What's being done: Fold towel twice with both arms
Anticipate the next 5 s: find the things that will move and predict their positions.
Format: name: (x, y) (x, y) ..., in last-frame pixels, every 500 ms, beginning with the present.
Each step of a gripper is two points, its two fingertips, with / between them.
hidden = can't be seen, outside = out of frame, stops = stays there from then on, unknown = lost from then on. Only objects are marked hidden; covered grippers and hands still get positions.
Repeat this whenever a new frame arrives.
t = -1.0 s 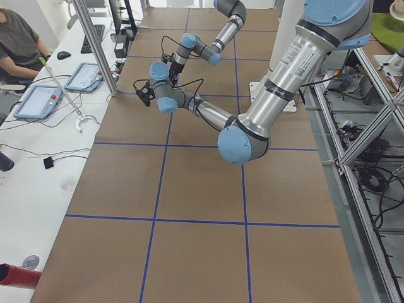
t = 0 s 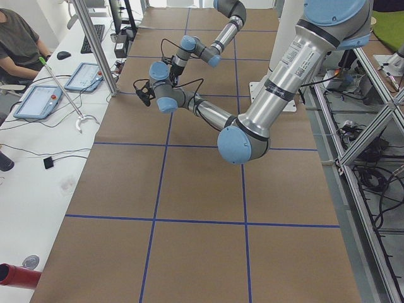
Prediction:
robot's left gripper: (162, 106)/(152, 94) (162, 107)/(152, 94) (162, 106)/(152, 94) (162, 106)/(152, 94) (162, 106)/(152, 93) (163, 105)/(153, 92) (163, 108)/(153, 96) (163, 115)/(156, 101) (156, 156)/(156, 139) (152, 199)/(160, 181) (166, 211)/(173, 191)
robot's right gripper: (168, 90)/(168, 88) (167, 88)/(167, 88) (163, 85)/(163, 85) (161, 82)/(161, 82) (161, 78)/(161, 78) (166, 71)/(165, 66) (171, 63)/(170, 57) (174, 46)/(175, 40) (180, 28)/(182, 24) (185, 17)/(185, 11) (191, 14)/(190, 8)

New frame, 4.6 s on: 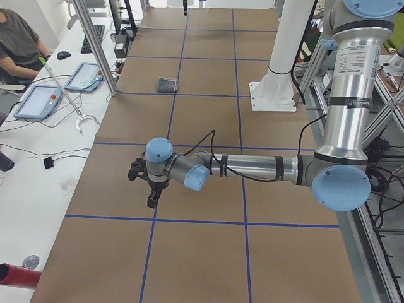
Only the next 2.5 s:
robot's left gripper: (154, 204)/(162, 185) (167, 211)/(173, 191) (171, 205)/(176, 185) stops
robot's right gripper: (186, 16)/(186, 10) (191, 14)/(191, 8) (195, 15)/(195, 9) (195, 15)/(195, 9) (195, 14)/(195, 8) (198, 11)/(198, 6)

